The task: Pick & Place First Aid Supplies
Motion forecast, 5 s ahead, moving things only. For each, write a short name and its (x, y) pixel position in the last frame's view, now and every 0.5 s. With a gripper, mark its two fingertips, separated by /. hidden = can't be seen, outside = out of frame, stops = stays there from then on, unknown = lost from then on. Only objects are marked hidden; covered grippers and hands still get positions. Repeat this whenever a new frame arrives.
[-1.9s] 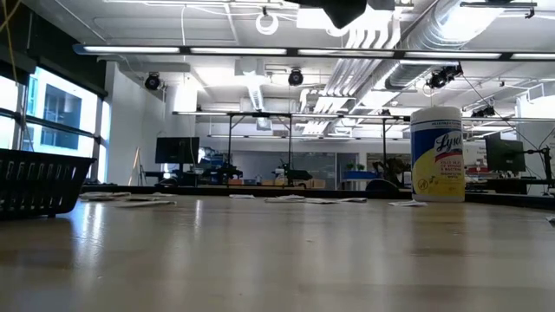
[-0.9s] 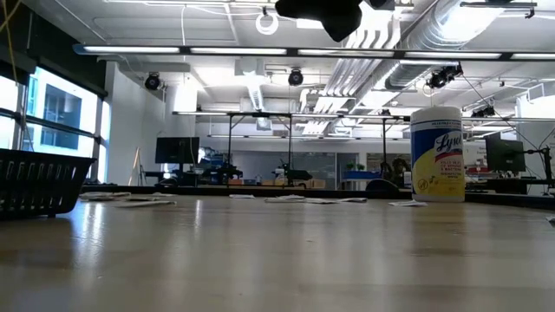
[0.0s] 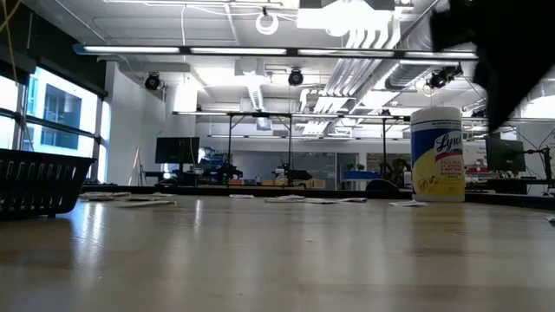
white gauze packet: (552, 220) (552, 220) (553, 219) (553, 219) (553, 221) (553, 218) (552, 215) (548, 214) (517, 207) (443, 146) (368, 85)
robot's left gripper: outside (140, 50)/(137, 50) (142, 49)/(139, 48) (154, 67)/(150, 67) (149, 76)/(145, 76) (145, 78)/(141, 78) (145, 78)/(141, 77) (147, 76)/(143, 75) (199, 79)/(198, 79) (307, 49)/(300, 46) (355, 37)/(350, 31)
robot's right gripper: (495, 131)/(490, 135) outside outside outside outside outside outside outside (512, 189)/(512, 189) (420, 29)/(420, 30) outside

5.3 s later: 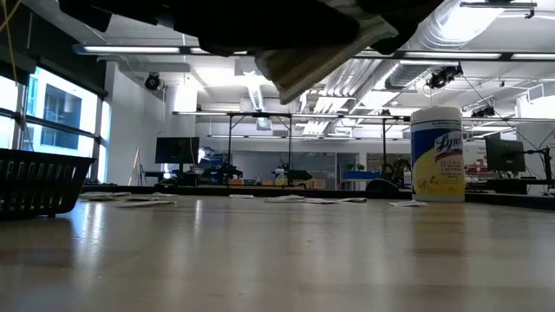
long white bandage packet: (146, 205) (146, 205) (146, 205) (146, 205) (146, 205) (146, 205) (145, 205) (144, 205) (143, 205) (147, 207) (155, 211)
robot's left gripper: (349, 31)/(348, 30) (208, 55)/(207, 55) outside outside outside outside (174, 115)/(181, 117) (174, 180)/(183, 183) (163, 198)/(173, 202) (178, 205)/(186, 209) (212, 180)/(220, 178)
robot's right gripper: (363, 5)/(362, 5) outside/(343, 12) (331, 21)/(321, 39) (326, 25)/(318, 42) (327, 24)/(318, 41) (307, 45)/(304, 57) (306, 45)/(305, 55) (317, 36)/(313, 48) (318, 39)/(315, 51) (319, 40)/(315, 52) (322, 44)/(318, 55)

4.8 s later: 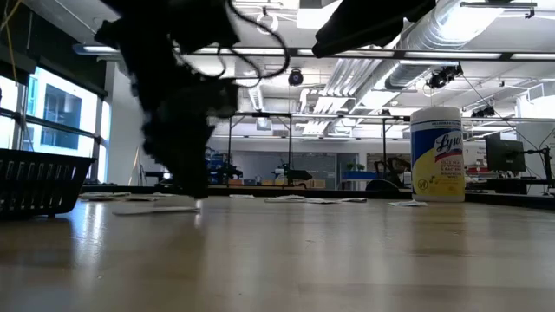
long white bandage packet: (156, 211) (154, 211) (161, 209) (168, 207) (171, 206) (171, 206) (171, 206) (174, 206) (164, 183) (131, 128) (111, 95)
robot's left gripper: (199, 198)/(205, 197) (194, 181)/(205, 180) (185, 208)/(195, 210) (192, 195)/(195, 200) (200, 183)/(206, 186) (193, 189)/(185, 189) (197, 193)/(189, 194) (194, 204)/(187, 206) (194, 204)/(194, 204) (161, 145)/(161, 145) (63, 88)/(63, 88)
robot's right gripper: (319, 41)/(316, 52) (321, 45)/(317, 56) (317, 48)/(315, 59) (319, 49)/(316, 59) (319, 48)/(316, 59) (322, 51)/(319, 63) stops

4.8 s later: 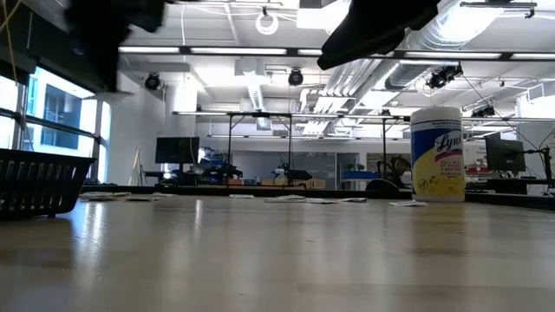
white bandage packet: (97, 198) (97, 198) (97, 198) (97, 198) (97, 198) (97, 198) (97, 198) (97, 198) (95, 198) (96, 160) hidden
robot's left gripper: (119, 94)/(119, 94) outside outside outside outside (79, 131)/(83, 133) (98, 179)/(100, 183) (92, 194)/(94, 199) (89, 200)/(90, 201) (100, 163)/(100, 163) outside
robot's right gripper: (325, 53)/(321, 64) (323, 52)/(319, 62) (311, 60)/(305, 67) (292, 57)/(286, 62) (289, 36)/(285, 47) (286, 21)/(283, 37) (289, 24)/(285, 39) (291, 28)/(287, 43) (293, 32)/(289, 46) (296, 41)/(291, 54) (298, 61)/(294, 72)

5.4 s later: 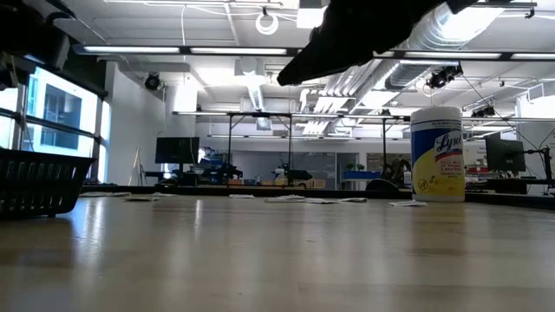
white bandage packet: (140, 198) (140, 198) (140, 198) (140, 198) (140, 198) (140, 198) (140, 198) (140, 198) (127, 172) (46, 139) hidden
robot's left gripper: outside outside (111, 110)/(106, 110) (182, 173)/(185, 174) (165, 187)/(169, 189) (148, 190)/(152, 192) (140, 200)/(142, 203) (145, 202)/(146, 203) (146, 170)/(146, 170) (11, 106)/(11, 106) outside
robot's right gripper: (281, 76)/(279, 80) (286, 91)/(282, 92) (289, 84)/(288, 88) (301, 71)/(298, 77) (305, 77)/(301, 82) (305, 77)/(301, 82) (305, 77)/(302, 83) (306, 78)/(302, 83) (309, 82)/(305, 86) (308, 80)/(305, 86) (317, 92)/(314, 99)

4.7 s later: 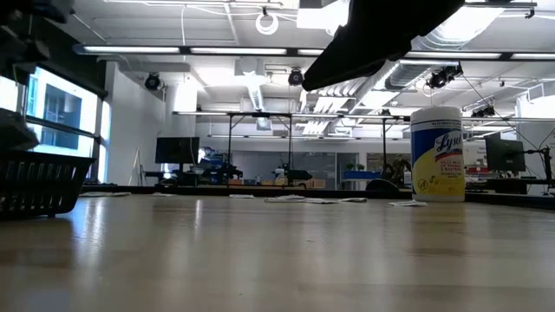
robot's left gripper: outside outside (65, 71)/(44, 60) (123, 36)/(110, 31) (117, 39)/(102, 33) (118, 39)/(104, 33) (118, 39)/(103, 33) (118, 39)/(104, 33) (118, 39)/(103, 33) (126, 45)/(115, 40) (166, 65)/(158, 54)
robot's right gripper: (307, 79)/(304, 86) (354, 108)/(349, 114) outside/(547, 135) outside outside outside outside outside outside outside (432, 147)/(432, 147)

